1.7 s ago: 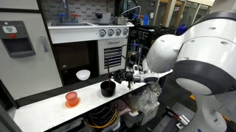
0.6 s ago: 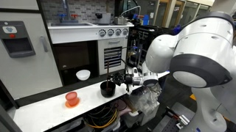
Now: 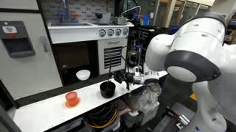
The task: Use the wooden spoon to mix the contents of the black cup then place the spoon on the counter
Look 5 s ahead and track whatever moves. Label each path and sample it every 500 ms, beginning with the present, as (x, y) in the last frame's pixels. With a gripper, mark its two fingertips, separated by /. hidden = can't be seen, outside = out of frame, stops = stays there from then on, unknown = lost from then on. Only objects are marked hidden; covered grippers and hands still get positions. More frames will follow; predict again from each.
wooden spoon: (109, 75) (108, 77) (108, 77) (108, 75) (107, 77) (106, 78) (106, 77) (106, 76) (106, 73) (105, 71) (105, 69)
gripper: (109, 75)/(109, 76) (108, 79)/(108, 80) (108, 78)/(107, 79) (108, 75)/(108, 77) (107, 78)/(107, 79) (106, 77)/(106, 79) (106, 77)/(106, 78) (106, 76)/(106, 77) (106, 74)/(106, 76) (105, 70)/(105, 71) (105, 68)/(105, 69)

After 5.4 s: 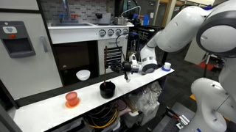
wooden spoon: (105, 67) (105, 65) (106, 63) (107, 61) (108, 59) (111, 62) (114, 67) (117, 72) (121, 71) (128, 70) (132, 72)
gripper: (105, 66)/(105, 67) (106, 63)/(106, 65) (106, 61)/(106, 62) (106, 59)/(107, 60) (108, 58)/(108, 59) (108, 62)/(109, 63) (111, 68)/(112, 69) (116, 73)/(117, 74) (119, 71)/(120, 72) (127, 69)/(127, 70) (132, 70)/(132, 71)

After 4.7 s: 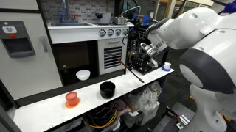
wooden spoon: (130, 71) (133, 73) (136, 75) (139, 77) (137, 77) (135, 77) (132, 79) (131, 81) (131, 83) stops
gripper: (129, 70)/(130, 71) (133, 70)/(133, 71) (136, 73)/(136, 74) (137, 75)/(137, 76) (135, 77)/(136, 78) (133, 77)/(134, 78) (130, 78)/(131, 79) (129, 82)/(130, 83) (129, 82)/(130, 84) (129, 80)/(131, 85) (126, 76)/(130, 82)

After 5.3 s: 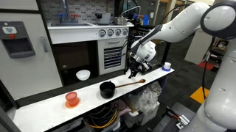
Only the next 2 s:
gripper: (126, 72)/(130, 78) (126, 65)/(129, 71) (123, 57)/(124, 63) (117, 53)/(114, 58) (116, 63)/(112, 67)

